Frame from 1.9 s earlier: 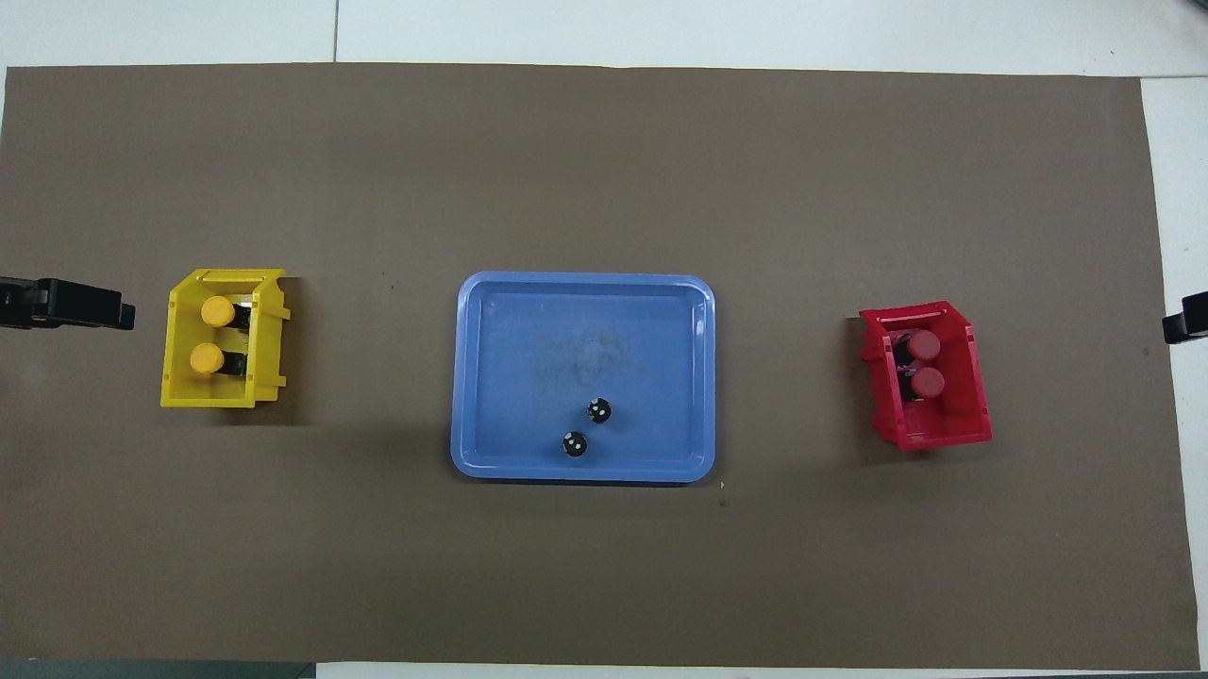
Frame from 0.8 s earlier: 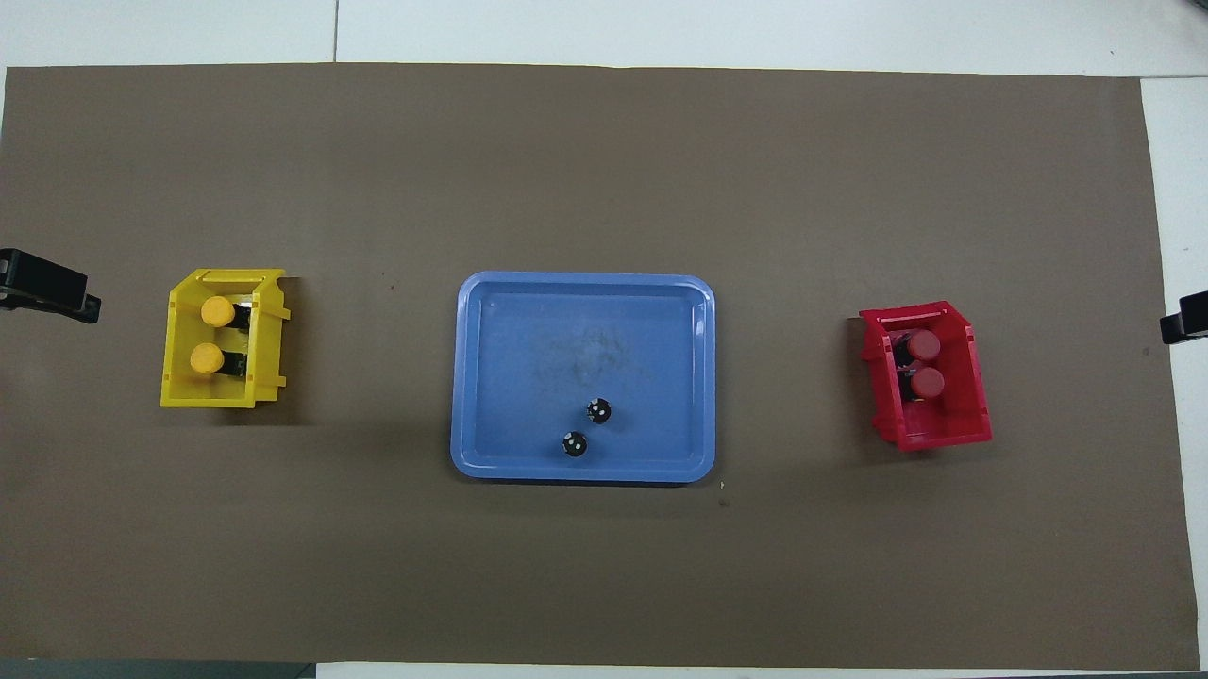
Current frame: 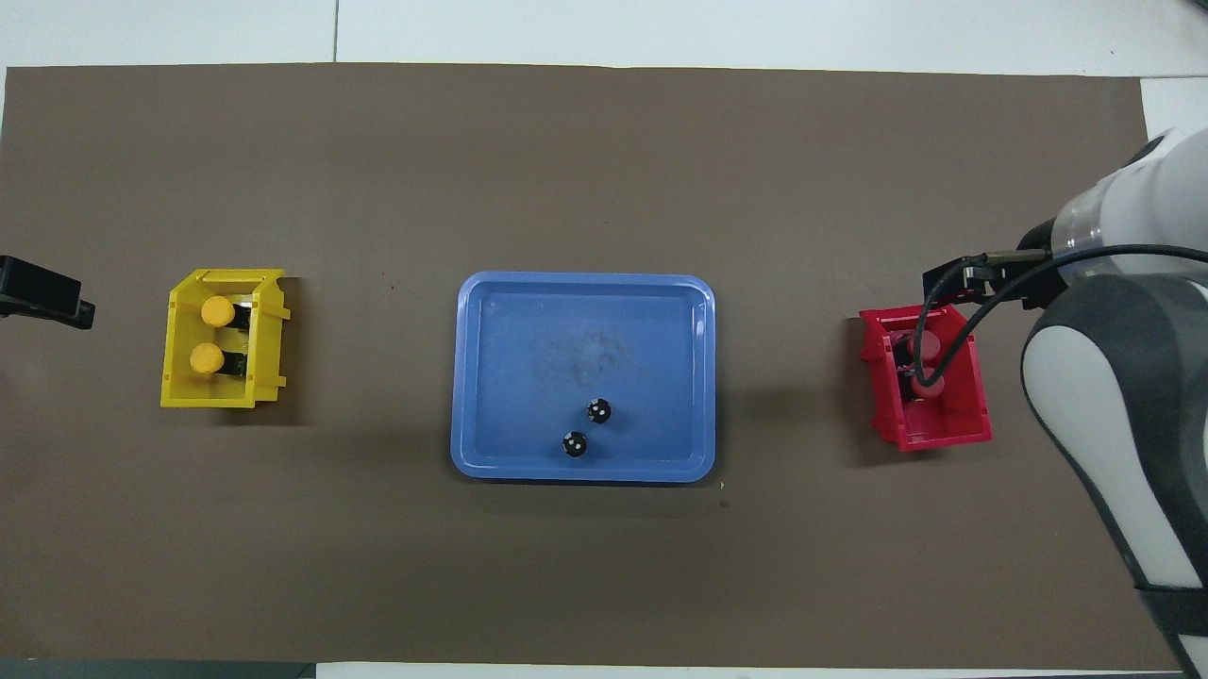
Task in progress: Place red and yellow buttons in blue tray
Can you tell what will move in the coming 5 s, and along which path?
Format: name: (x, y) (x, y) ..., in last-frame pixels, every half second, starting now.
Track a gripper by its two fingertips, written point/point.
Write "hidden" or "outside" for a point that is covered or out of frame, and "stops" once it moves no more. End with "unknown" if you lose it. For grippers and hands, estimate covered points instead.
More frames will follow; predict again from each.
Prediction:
red button: (917, 347) (917, 347) (917, 347) (917, 347) (917, 347) (932, 337) (870, 309) hidden hidden (595, 345) (595, 345)
robot's left gripper: (77, 315)/outside (79, 316)/outside (111, 302)/(7, 298) (117, 296)/(13, 291) (120, 310)/(18, 307) (112, 294)/(15, 293) (173, 285)/(101, 286) (211, 293)/(154, 295) (229, 300)/(174, 302) (237, 301)/(198, 302) (226, 294)/(196, 295)
robot's right gripper: (1025, 296)/(936, 297) (956, 312)/(895, 311) (950, 330)/(899, 330) (959, 336)/(909, 337) (949, 337)/(905, 339) (944, 335)/(913, 337) (945, 276)/(908, 277) (682, 301)/(648, 295) (629, 324)/(599, 319) (627, 336)/(580, 328) (847, 279)/(763, 275)

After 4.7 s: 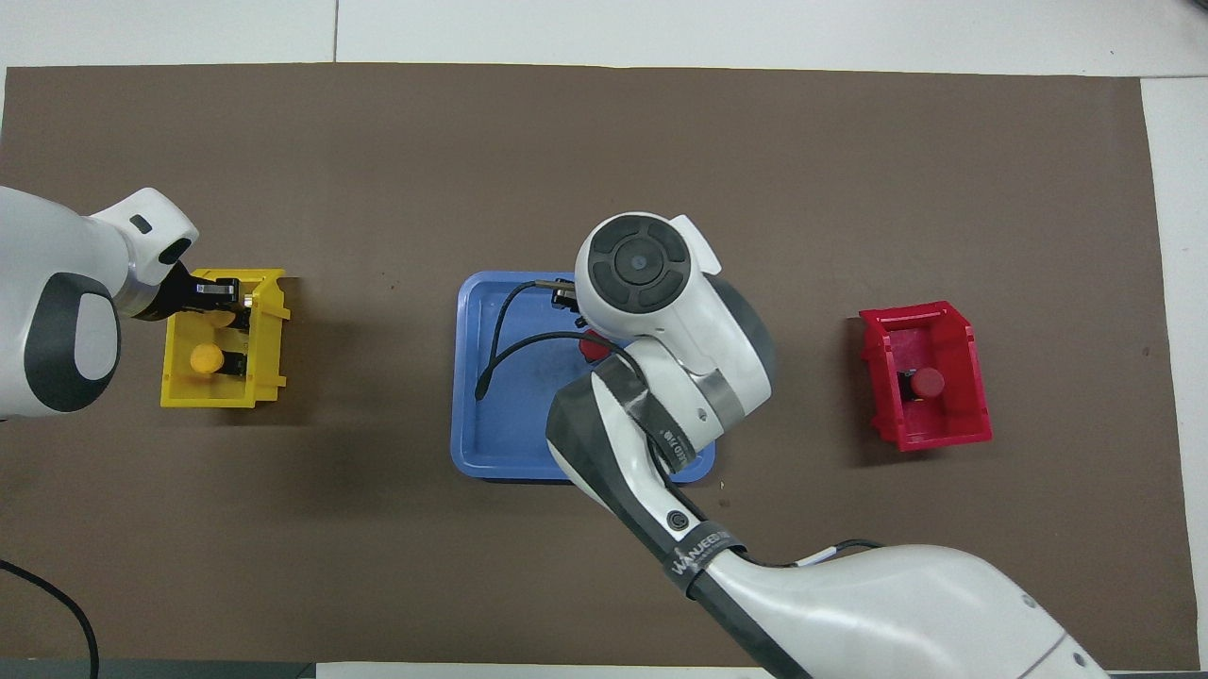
red button: (923, 383) (923, 383) (923, 383) (923, 383) (923, 383) (923, 383) (939, 375) (795, 329) hidden hidden (668, 343)
yellow button: (225, 313) (243, 284) (261, 255) (481, 312) (553, 337) (548, 348) stops
robot's left gripper: (234, 301)/(204, 303) (206, 278)/(174, 279) (287, 239)/(250, 243) (513, 300)/(481, 306) (556, 318)/(527, 324) (558, 329)/(514, 337) (521, 297)/(439, 308) (234, 283)/(137, 281) (180, 311)/(116, 307) (204, 331)/(147, 329) (225, 340)/(168, 339)
robot's right gripper: (661, 310)/(593, 297) (938, 315)/(857, 317) (992, 368)/(935, 375) (962, 365)/(915, 372) (949, 373)/(904, 379) (944, 380)/(904, 386) (943, 373)/(918, 378) (854, 312)/(824, 312) (701, 330)/(674, 328) (685, 347)/(654, 345) (801, 292)/(724, 280)

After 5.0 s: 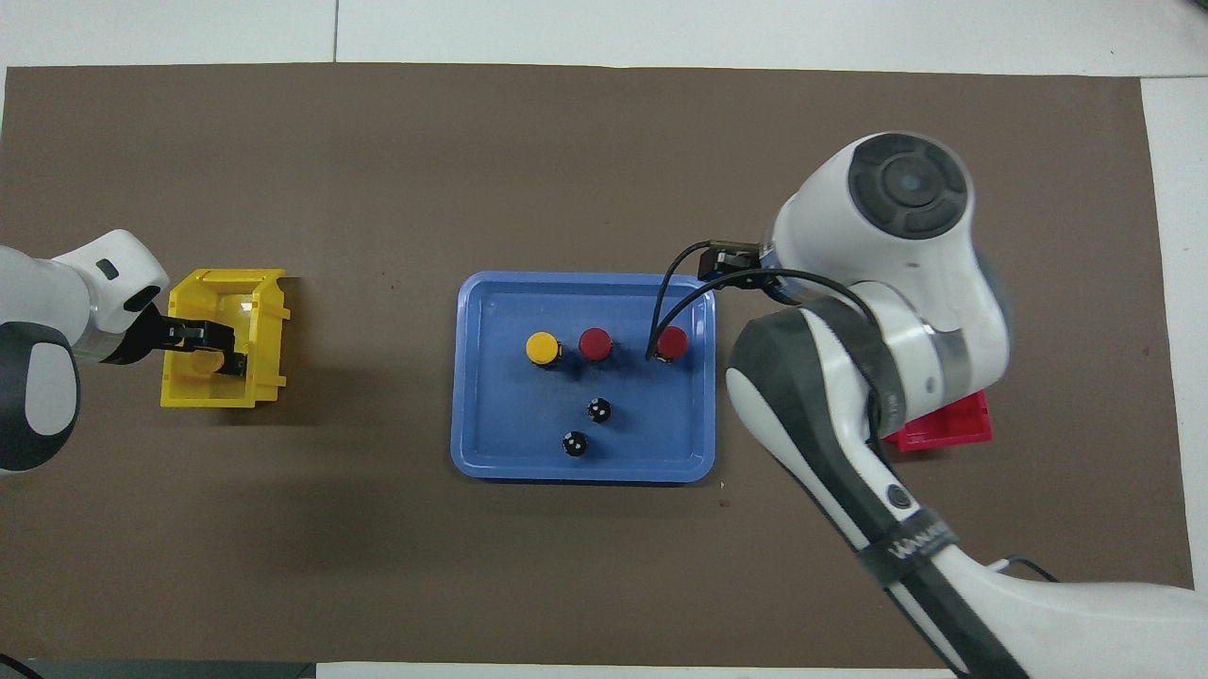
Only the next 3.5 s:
yellow button: (215, 360) (215, 360) (206, 355) (233, 326) (360, 303) (463, 329) (484, 348) (485, 351)
robot's left gripper: (222, 339)/(165, 337) (235, 353)/(181, 351) (222, 349)/(191, 349) (152, 302)/(115, 301) (410, 292)/(376, 294) (486, 318)/(455, 318) (496, 340)/(463, 340) (497, 320)/(423, 322)
robot's right gripper: (784, 298)/(709, 287) (1021, 291)/(921, 275) outside/(1107, 279) (1206, 294)/(1100, 289) outside/(1108, 294) stops

